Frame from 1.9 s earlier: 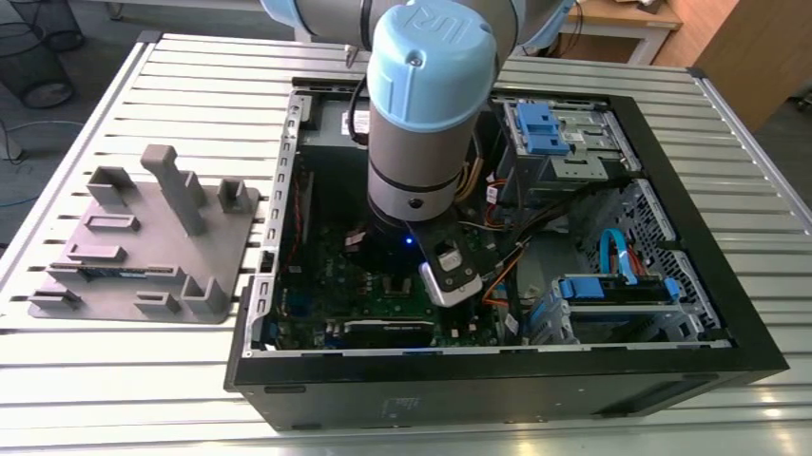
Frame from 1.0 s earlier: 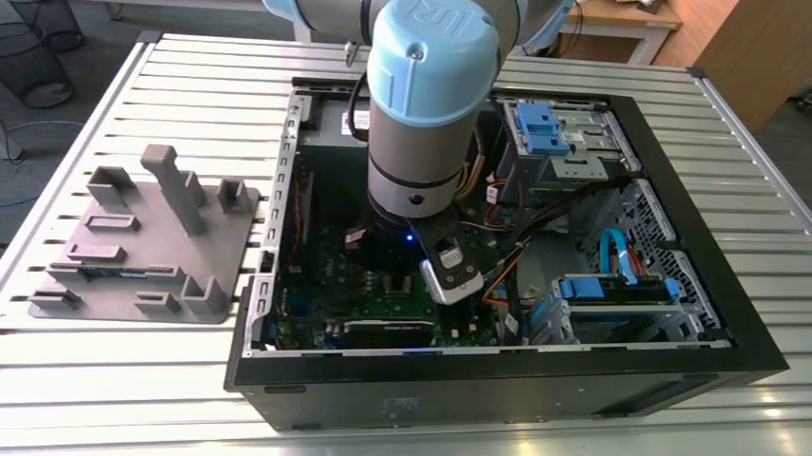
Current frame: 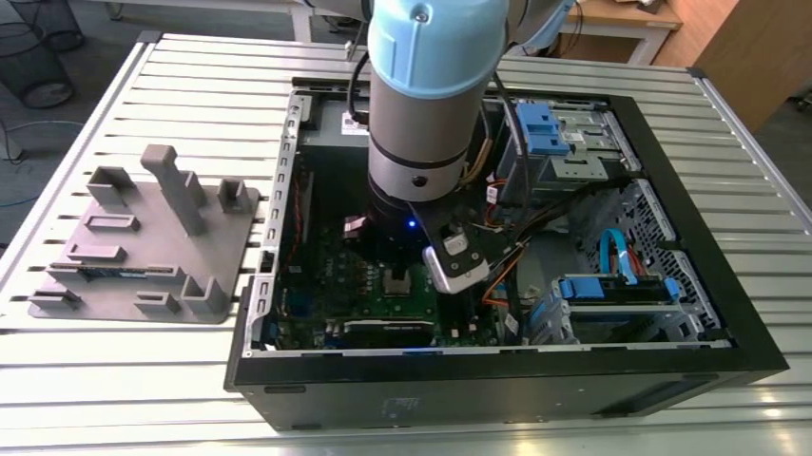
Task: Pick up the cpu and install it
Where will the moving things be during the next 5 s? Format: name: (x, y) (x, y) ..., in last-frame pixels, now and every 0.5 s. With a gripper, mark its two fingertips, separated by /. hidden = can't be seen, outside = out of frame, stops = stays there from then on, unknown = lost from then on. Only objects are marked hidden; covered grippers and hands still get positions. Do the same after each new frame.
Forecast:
gripper: (404, 279)/(404, 279) (404, 279)/(404, 279) (404, 279)/(404, 279) (404, 278)/(404, 277) (404, 276)/(404, 276) (406, 276)/(406, 276) (415, 276)/(414, 276) (424, 275)/(424, 275) (432, 274)/(432, 274) (437, 272)/(437, 272) (438, 269)/(438, 269)

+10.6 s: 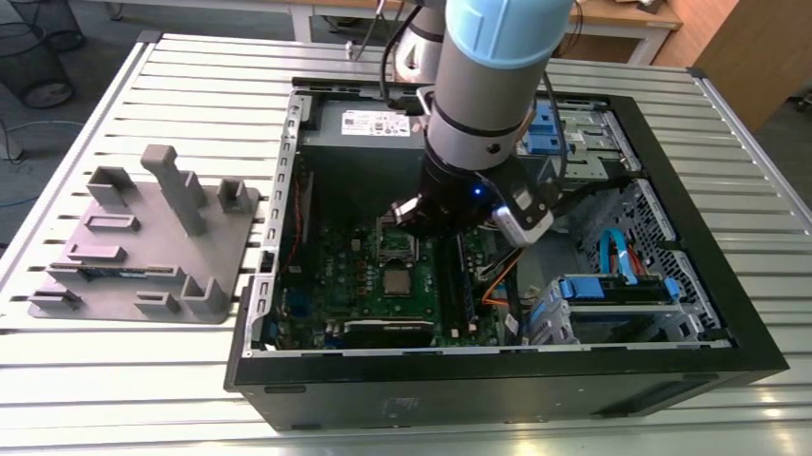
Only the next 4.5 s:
gripper: (443, 251)/(443, 251) (444, 247)/(443, 247) (443, 239)/(442, 239) (441, 234)/(441, 234) (440, 232)/(440, 232) (439, 232)/(439, 233) (439, 232)/(438, 233) stops

